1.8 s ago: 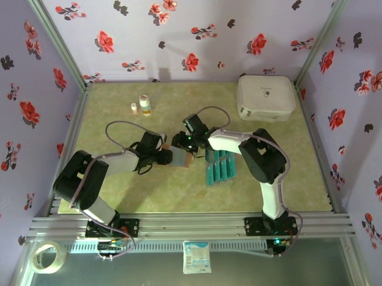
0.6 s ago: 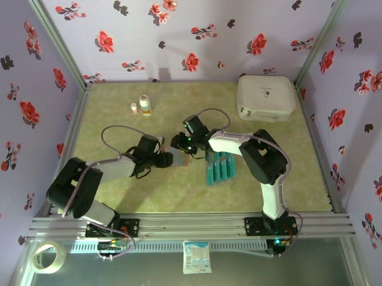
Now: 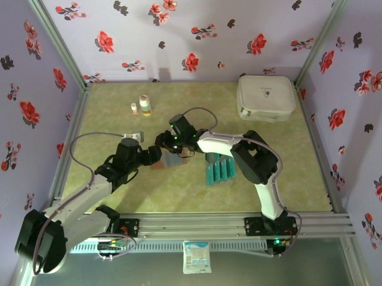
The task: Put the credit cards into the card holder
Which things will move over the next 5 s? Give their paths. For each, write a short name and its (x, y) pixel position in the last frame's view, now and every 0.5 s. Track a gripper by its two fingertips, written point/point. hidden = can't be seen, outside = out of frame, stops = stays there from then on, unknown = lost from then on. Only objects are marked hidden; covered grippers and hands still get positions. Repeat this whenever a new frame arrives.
clear rack of teal cards: (220, 163) (220, 163) (220, 163) (220, 163) (220, 163) (220, 163) (220, 163) (219, 159) (218, 142) (217, 131) (217, 128)
teal credit card: (207, 153) (207, 153) (207, 153) (207, 153) hidden hidden hidden (207, 149) (206, 134) (206, 123) (205, 120)
robot's left gripper: (144, 150)/(158, 148) (141, 153)/(156, 150) (144, 159)/(159, 156) (142, 159)/(158, 156) (139, 155)/(159, 152) (138, 146)/(158, 142) stops
robot's right gripper: (157, 144)/(162, 147) (153, 148)/(159, 152) (166, 141)/(172, 144) (173, 149)/(179, 152) (175, 149)/(181, 151) (193, 177)/(200, 176) (220, 196)/(226, 195) (224, 185)/(231, 185) (219, 166)/(225, 167) (216, 147)/(222, 148) (212, 130)/(234, 130)

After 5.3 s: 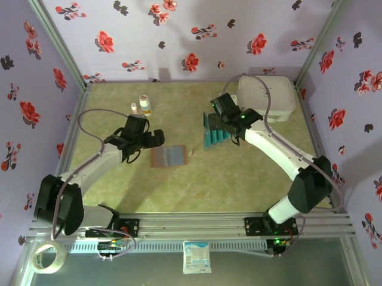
teal credit card: (205, 120) (205, 120) (205, 120) (205, 120) (205, 120) (205, 117) (197, 116) (177, 140) (174, 143) (174, 146) (174, 150)
robot's left gripper: (139, 140)/(159, 136) (136, 137)/(155, 131) (139, 134)/(157, 128) (142, 135)/(158, 127) (143, 134)/(159, 126) (143, 135)/(159, 127) (143, 141)/(159, 133) (136, 150)/(155, 144) (133, 155)/(153, 151) (131, 157)/(152, 155) (134, 158)/(155, 157)
robot's right gripper: (217, 120)/(240, 118) (208, 112)/(221, 110) (201, 113)/(208, 112) (202, 118)/(208, 117) (204, 119)/(207, 119) (206, 118)/(206, 118) (199, 109)/(199, 109) (182, 142)/(182, 142) (178, 142)/(178, 142) (178, 146)/(178, 146) (178, 149)/(178, 149)

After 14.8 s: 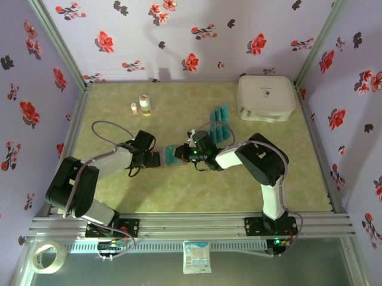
robot's right gripper: (174, 154)/(174, 154) (174, 154)/(174, 154) (173, 154)/(173, 154) (174, 154)/(174, 154) (171, 154)/(174, 155) (174, 156)/(174, 156) (172, 155)/(174, 156) (172, 154)/(177, 156) (172, 156)/(178, 157) (173, 157)/(180, 157) (173, 156)/(182, 155)

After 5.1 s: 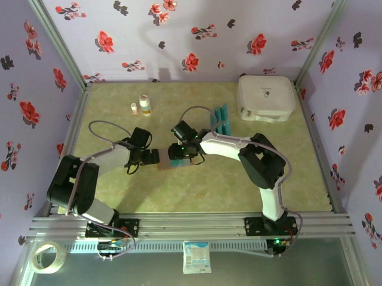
teal credit card: (176, 156) (175, 156) (175, 156) (174, 157) (171, 158) (167, 159) stops
robot's right gripper: (173, 156)/(182, 154) (172, 156)/(181, 155) (171, 155)/(180, 154) (171, 155)/(179, 154) (167, 159)/(174, 158) (168, 155)/(174, 154) (172, 155)/(172, 155) (173, 155)/(173, 155) (171, 156)/(171, 156) (168, 156)/(168, 156) (173, 151)/(173, 151)

